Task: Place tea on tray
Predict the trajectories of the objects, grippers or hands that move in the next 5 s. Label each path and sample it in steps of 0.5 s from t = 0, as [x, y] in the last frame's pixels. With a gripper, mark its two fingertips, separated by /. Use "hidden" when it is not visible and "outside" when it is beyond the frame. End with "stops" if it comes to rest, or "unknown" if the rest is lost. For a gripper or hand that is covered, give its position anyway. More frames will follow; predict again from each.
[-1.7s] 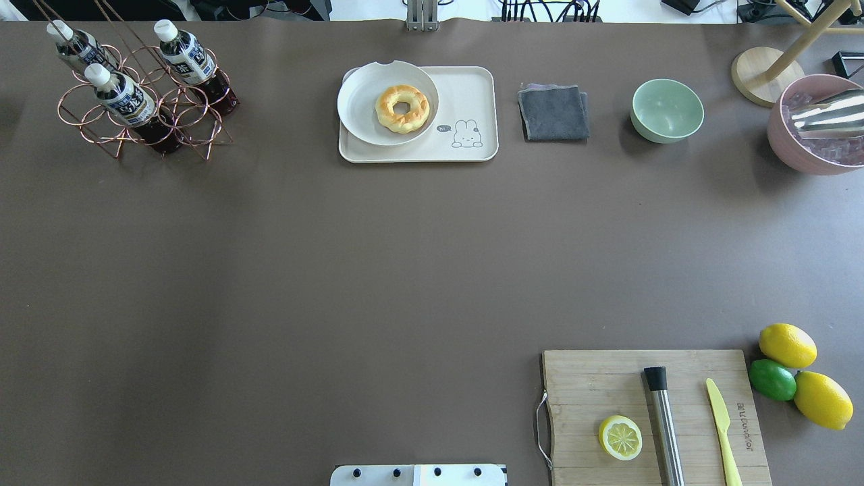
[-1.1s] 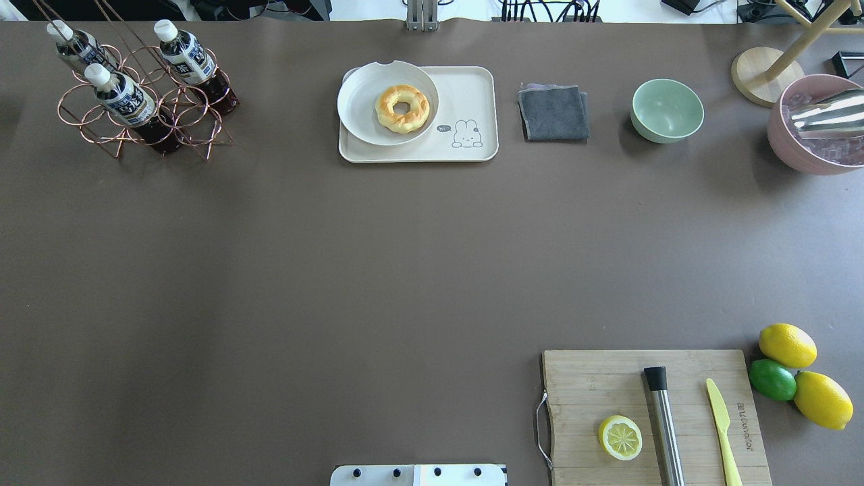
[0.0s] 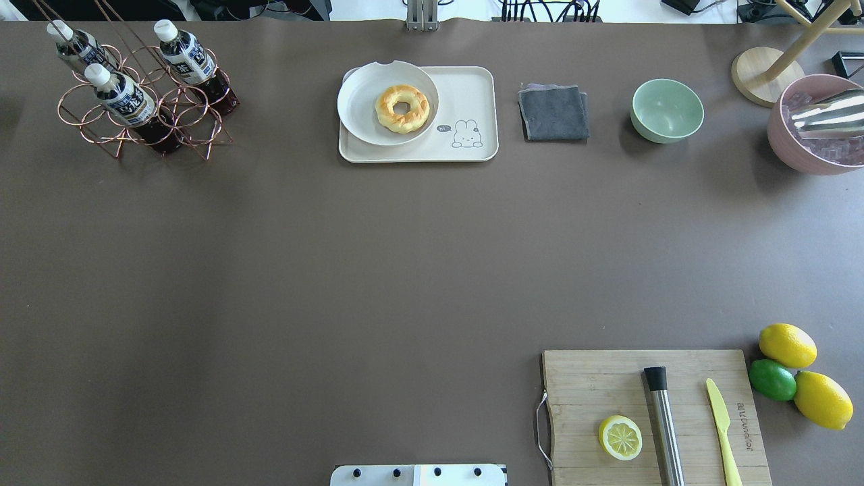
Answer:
robot's left gripper: outside outside outside outside outside outside outside outside outside/[4, 107] [11, 62]/[66, 79] [54, 63]/[111, 77]

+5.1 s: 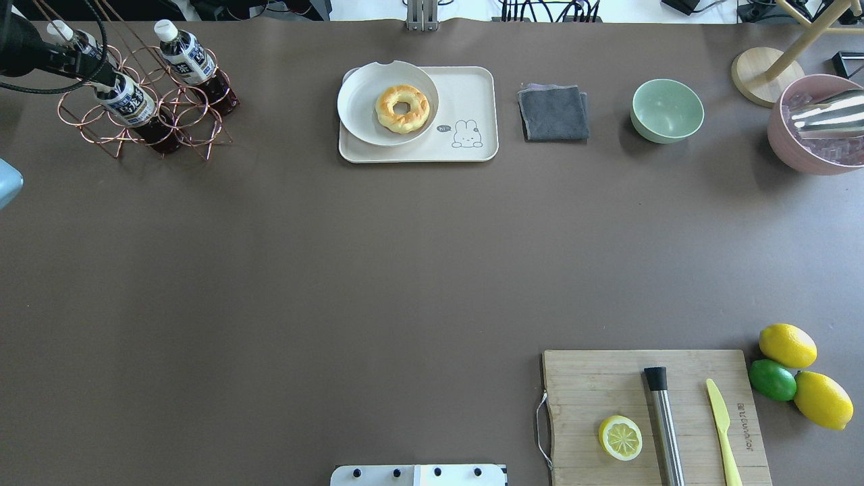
tea bottle with white cap: [136, 112] [136, 112] [136, 112] [136, 112] [134, 109] [125, 99] [103, 77] [65, 49] [55, 54] [113, 90] [237, 136]
robot's left gripper: [56, 64]/[113, 78] [73, 61]/[124, 72] [82, 63]/[125, 71] [80, 65]/[122, 73] [88, 68]/[116, 73] [89, 61]/[109, 64] [55, 28]/[75, 30] outside outside [41, 22]/[66, 24] [197, 77]/[223, 77]

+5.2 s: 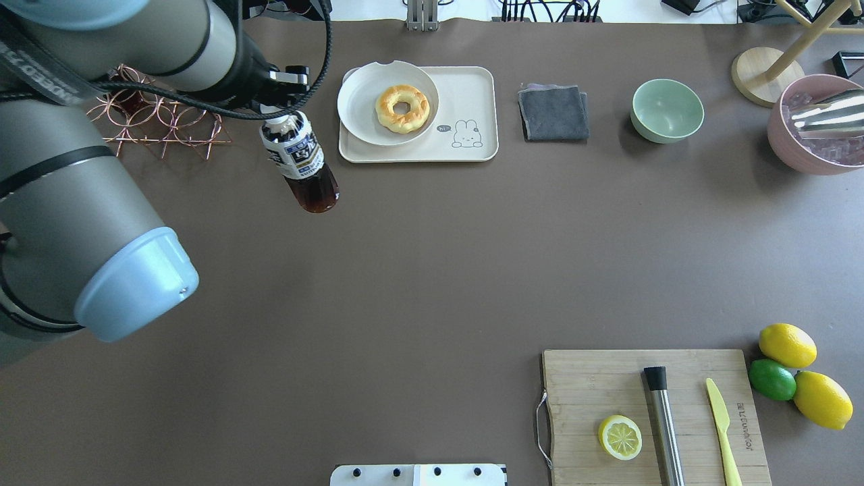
tea bottle with white cap: [300, 159] [369, 192] [404, 232] [415, 248] stops
robot's left gripper: [260, 103]/[286, 103] [347, 145]/[371, 144] [385, 192]/[409, 191] [399, 209]/[422, 209] [396, 214]/[419, 213] [384, 215]/[432, 214] [343, 175]/[407, 181] [234, 125]/[293, 136] [144, 131]/[204, 138] outside/[55, 140] outside
robot's right gripper: outside outside outside outside outside outside outside outside [806, 103]/[862, 108] [679, 114]/[737, 125] [537, 141]/[602, 156]

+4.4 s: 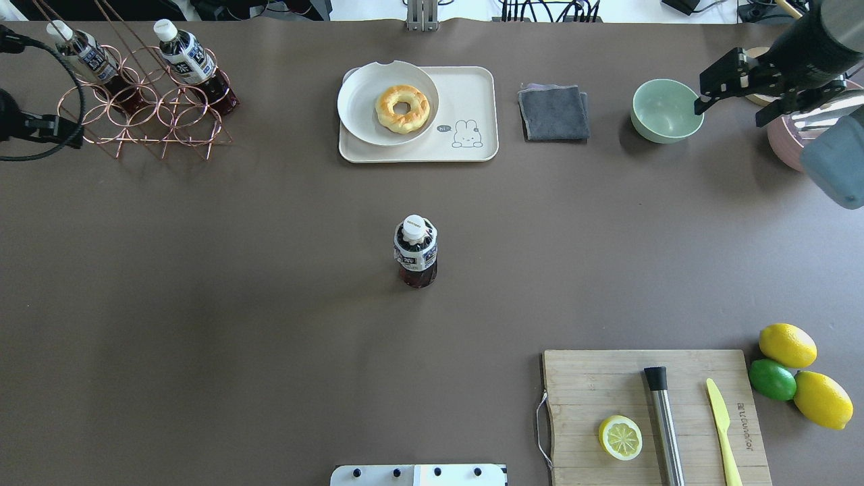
tea bottle with white cap: [416, 251] [416, 251] [416, 251] [416, 251] [416, 251] [416, 251] [417, 248] [419, 238] [430, 208] [453, 155] [475, 101]
robot's left gripper: [9, 132]/[74, 140] outside outside outside outside outside outside outside outside outside outside
robot's right gripper: [694, 110]/[752, 121] [558, 136]/[622, 150] [446, 181]/[514, 195] [392, 197]/[459, 211] [374, 202]/[436, 213] [383, 212]/[437, 222] [389, 215]/[439, 223] [403, 217]/[424, 221] [425, 168]/[447, 172] [474, 78]/[496, 80] [480, 28]/[499, 30]

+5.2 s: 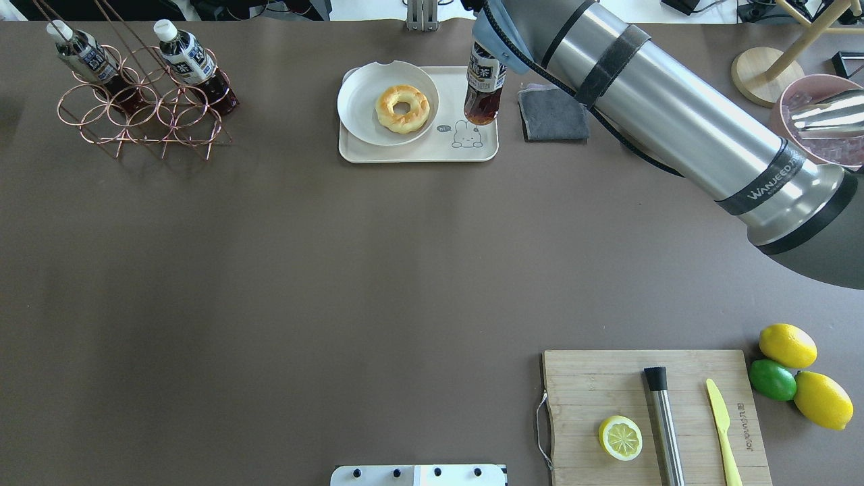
robot's right gripper: [481, 27]/[500, 29] [472, 31]/[490, 32] [467, 32]/[485, 34] [457, 31]/[495, 33] [455, 24]/[512, 30] [552, 69]/[617, 71] [783, 124]/[853, 105] outside outside outside outside

